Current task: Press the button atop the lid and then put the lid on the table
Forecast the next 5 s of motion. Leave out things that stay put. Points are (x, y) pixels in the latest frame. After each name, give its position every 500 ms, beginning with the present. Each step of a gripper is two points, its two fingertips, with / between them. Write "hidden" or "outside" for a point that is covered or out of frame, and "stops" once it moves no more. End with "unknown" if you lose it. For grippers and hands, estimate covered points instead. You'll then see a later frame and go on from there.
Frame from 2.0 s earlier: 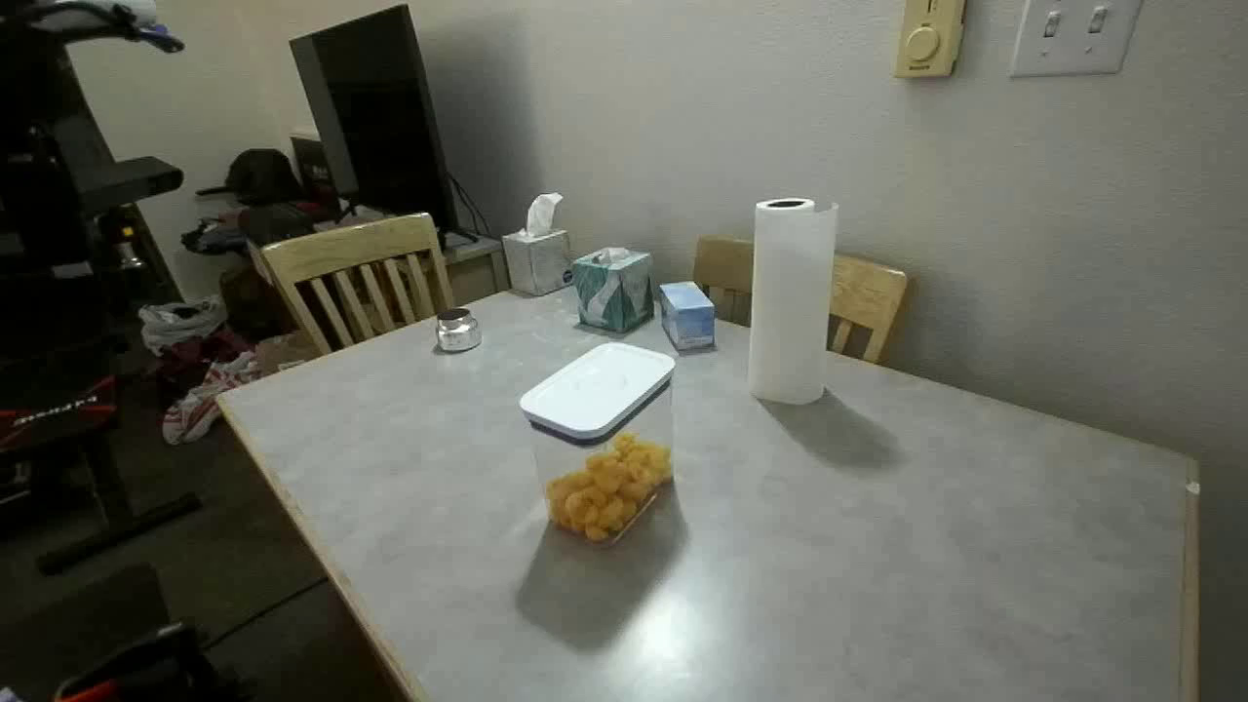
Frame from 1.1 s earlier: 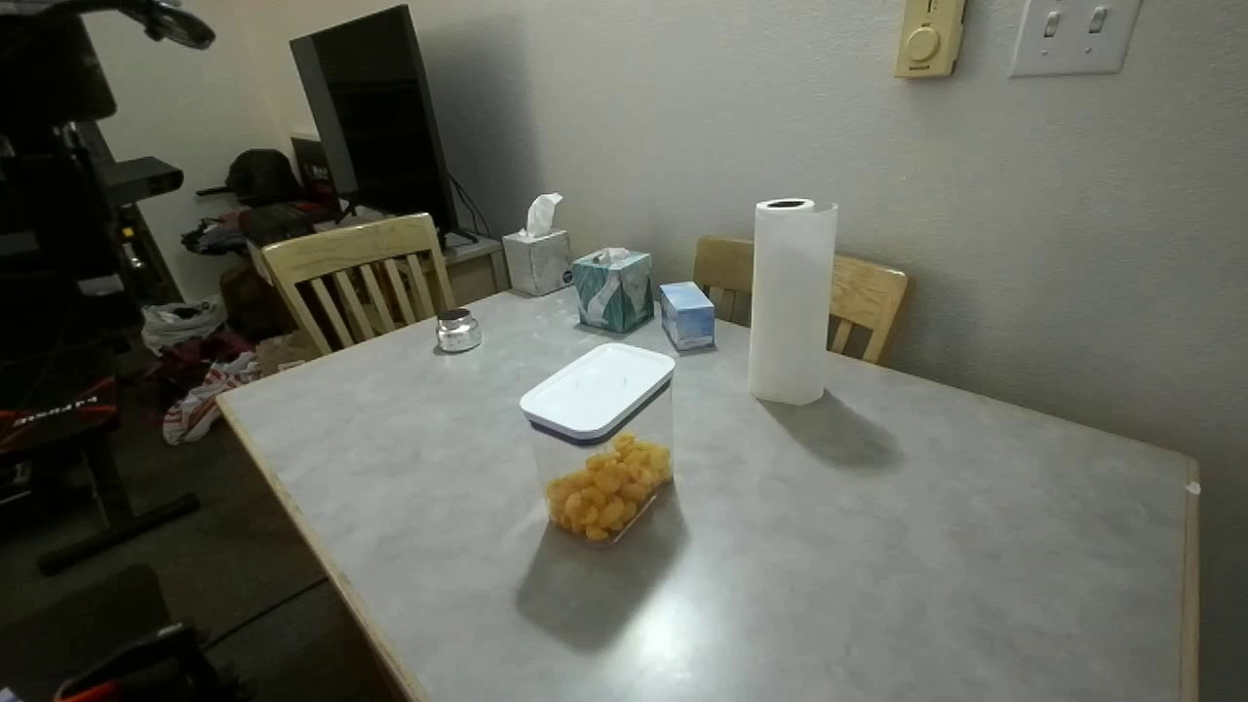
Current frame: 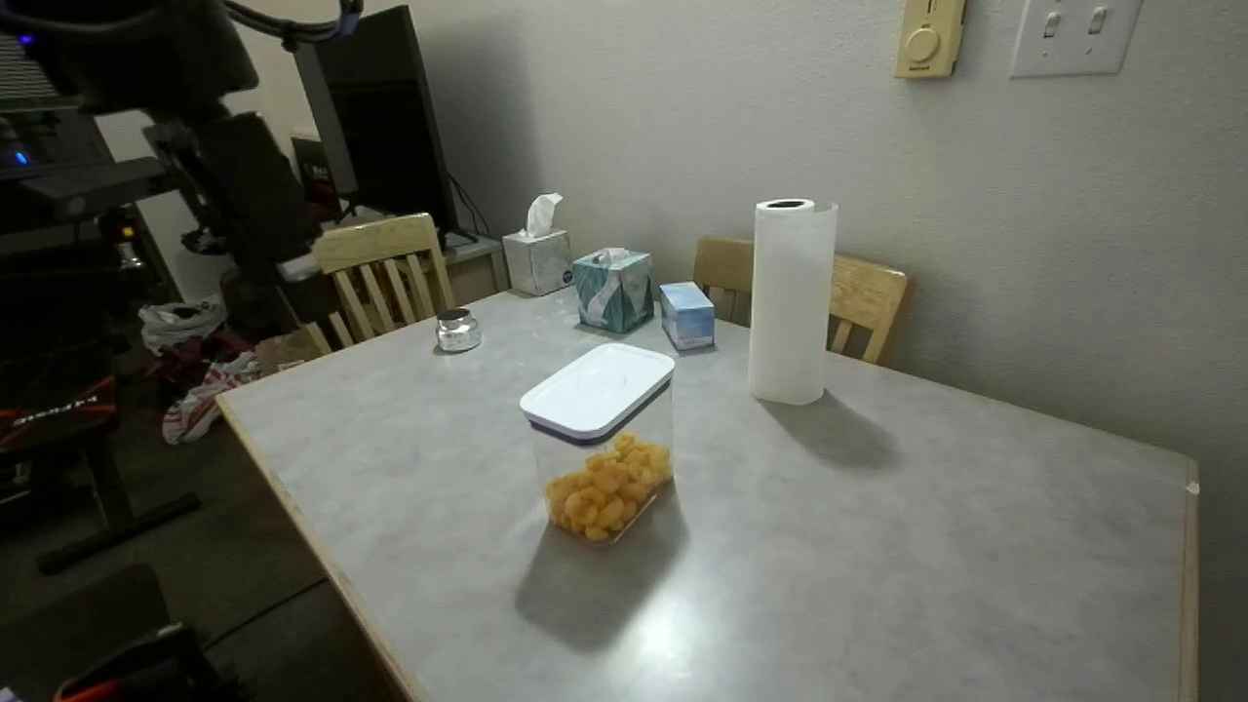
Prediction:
gripper: (322, 308)/(273, 284) (554, 254)/(474, 266) (648, 222)/(553, 235) (626, 209)/(530, 213) (626, 196)/(515, 182) (594, 224)/(487, 199) (575, 271)/(476, 231) (561, 275)/(459, 239) (536, 285)/(436, 254) (622, 295)/(538, 269) (616, 284)/(542, 257)

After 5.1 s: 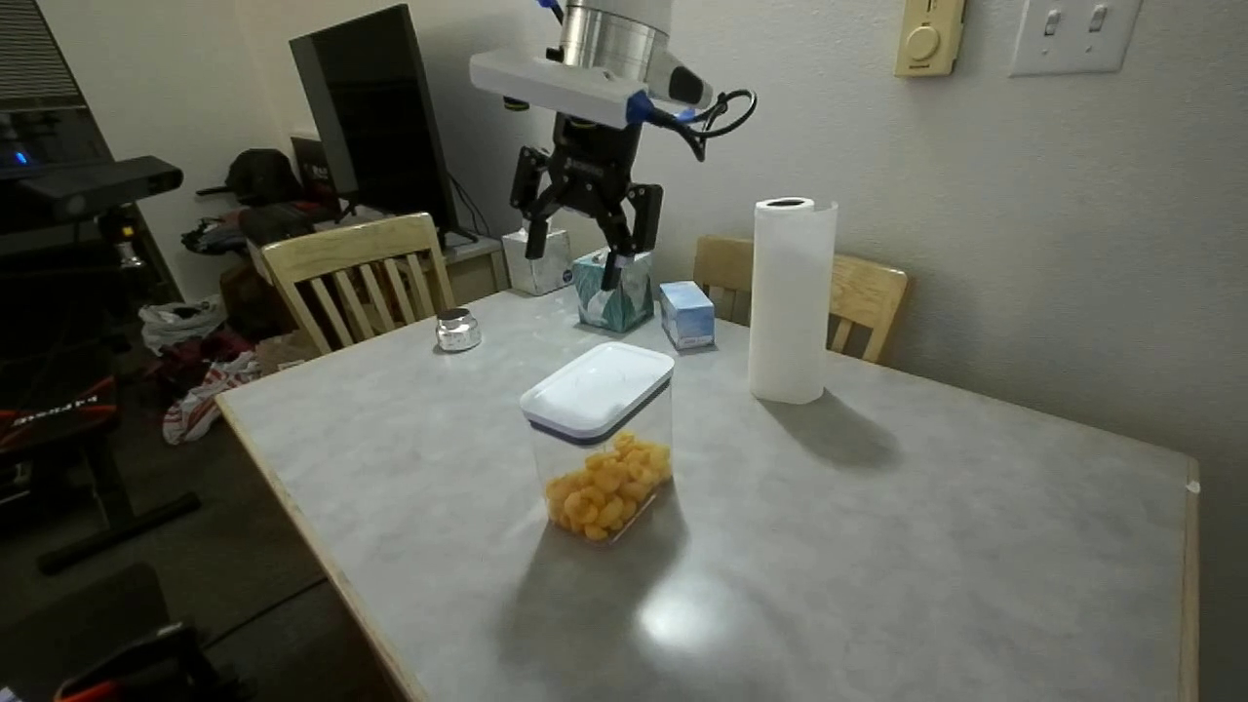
gripper: (608, 290)/(538, 262) (590, 328)/(553, 310) (587, 340)/(585, 339) (597, 349)/(597, 349) (614, 363)/(613, 362) (609, 374)/(608, 373) (598, 369)/(597, 369) (594, 363)/(594, 363) (579, 333)/(578, 333) (552, 363)/(551, 362) (572, 386)/(571, 386)

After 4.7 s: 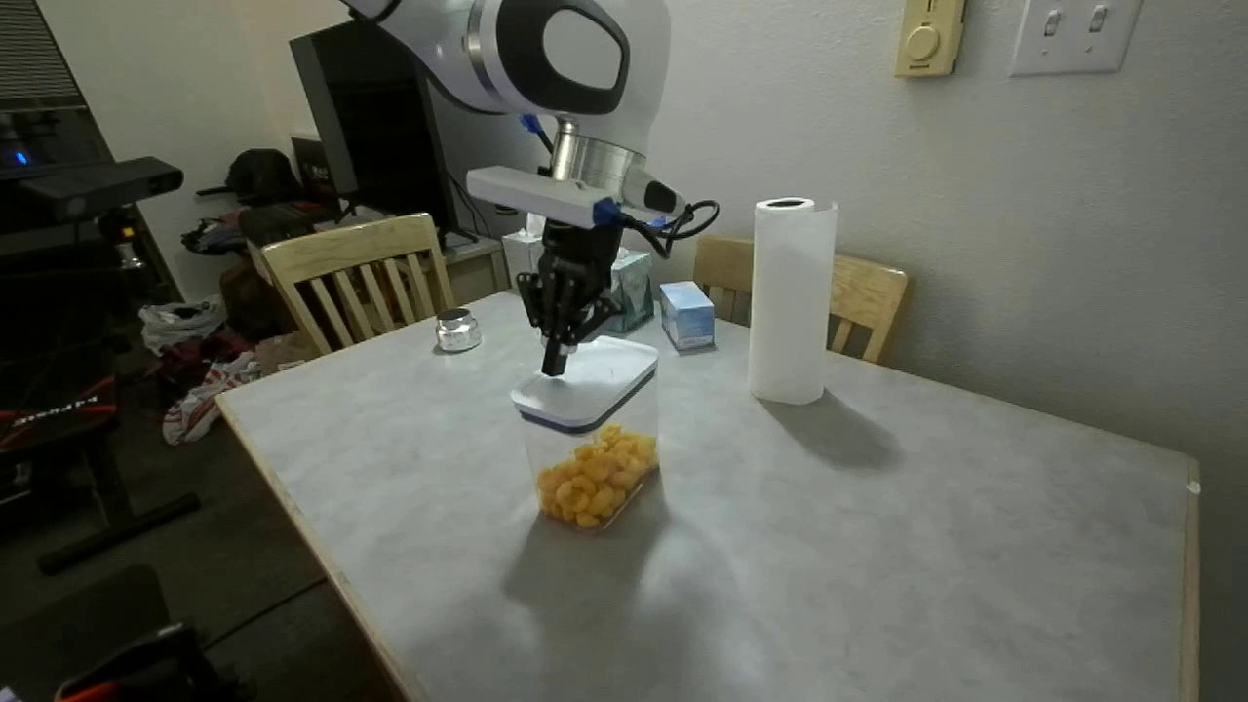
gripper: (554, 375)/(554, 375) (582, 386)/(582, 386) (605, 378)/(605, 378) (619, 367)/(618, 366) (607, 367)/(606, 367) (591, 370)/(591, 369) (579, 373)/(579, 372) (575, 368)/(574, 368) (571, 359)/(571, 359) (580, 357)/(579, 357) (598, 343)/(587, 340)

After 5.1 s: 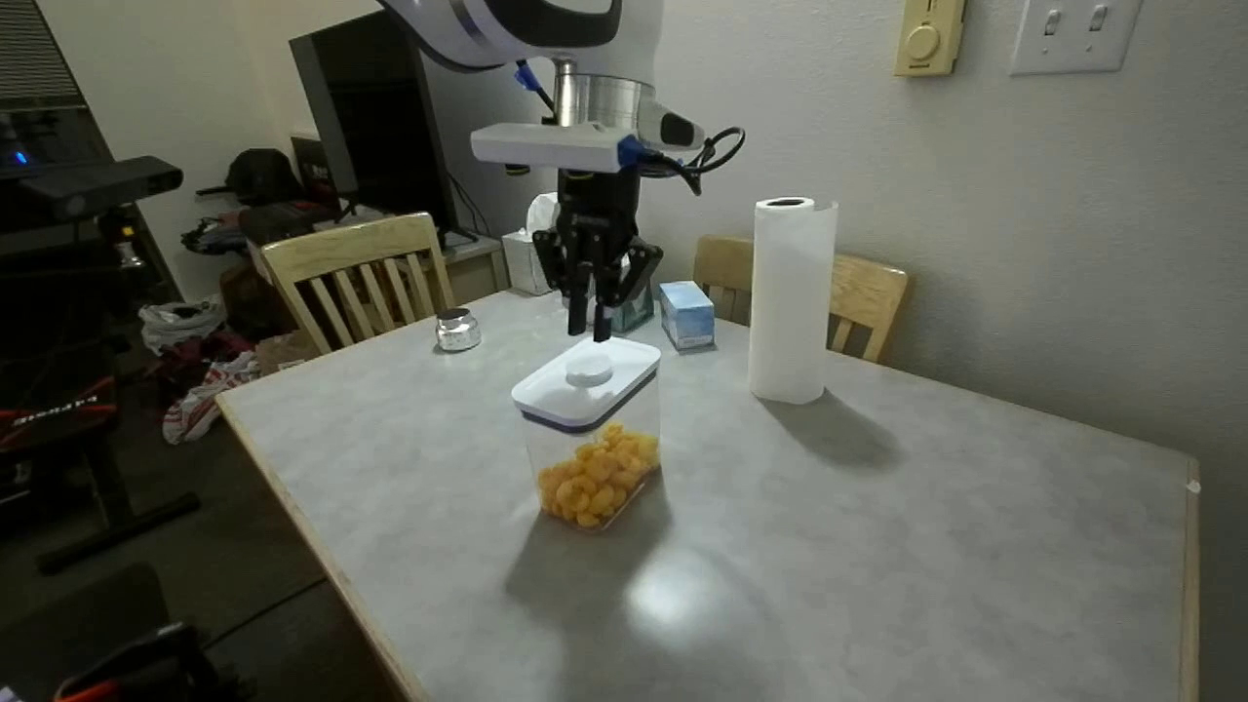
gripper: (602, 341)/(579, 336) (628, 364)/(569, 347) (650, 389)/(578, 364) (654, 376)/(582, 354) (648, 356)/(578, 337) (618, 347)/(557, 331) (613, 355)/(551, 337) (609, 358)/(550, 340) (607, 365)/(543, 344) (610, 368)/(543, 347) (621, 378)/(553, 356)

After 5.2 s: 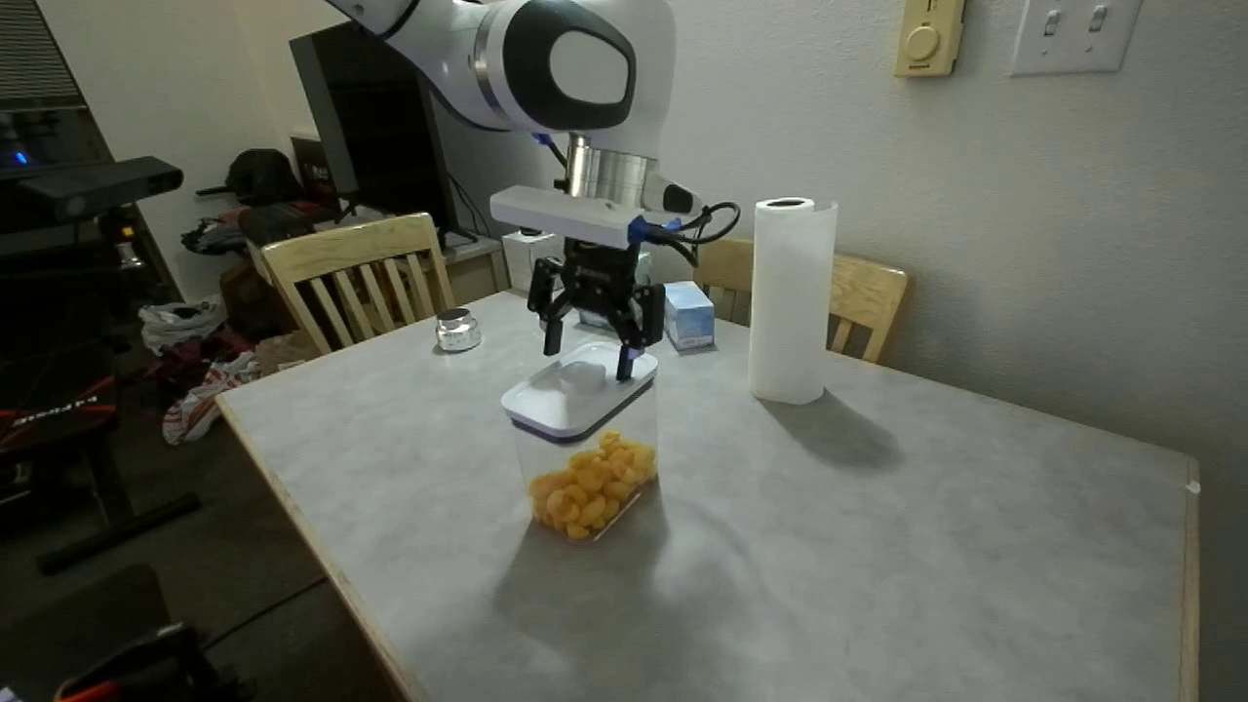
white push-button lid: (579, 390) (577, 389) (572, 388) (568, 378) (567, 361) (566, 344) (570, 331) (575, 318) (570, 309) (504, 330) (499, 368)
gripper: (622, 379)/(555, 357) (615, 378)/(560, 359) (601, 376)/(569, 363) (595, 376)/(564, 363) (596, 363)/(565, 351) (597, 331)/(565, 322) (604, 290)/(571, 284) (616, 291)/(584, 285) (595, 297)/(567, 290) (528, 316)/(503, 309) (512, 412)/(489, 402)

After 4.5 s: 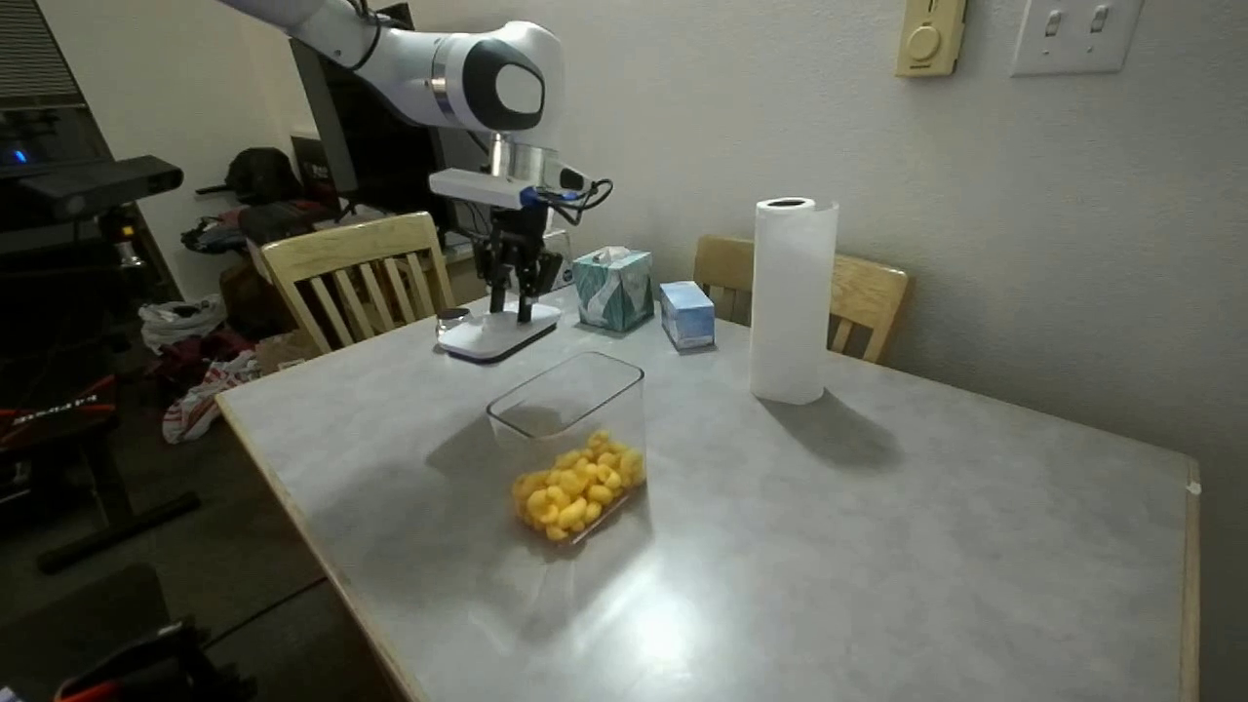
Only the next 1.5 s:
white push-button lid: (499, 331) (499, 370) (499, 409) (499, 435)
gripper: (524, 320)/(499, 313) (513, 413)/(490, 403) (523, 426)/(494, 410) (529, 406)/(486, 383)

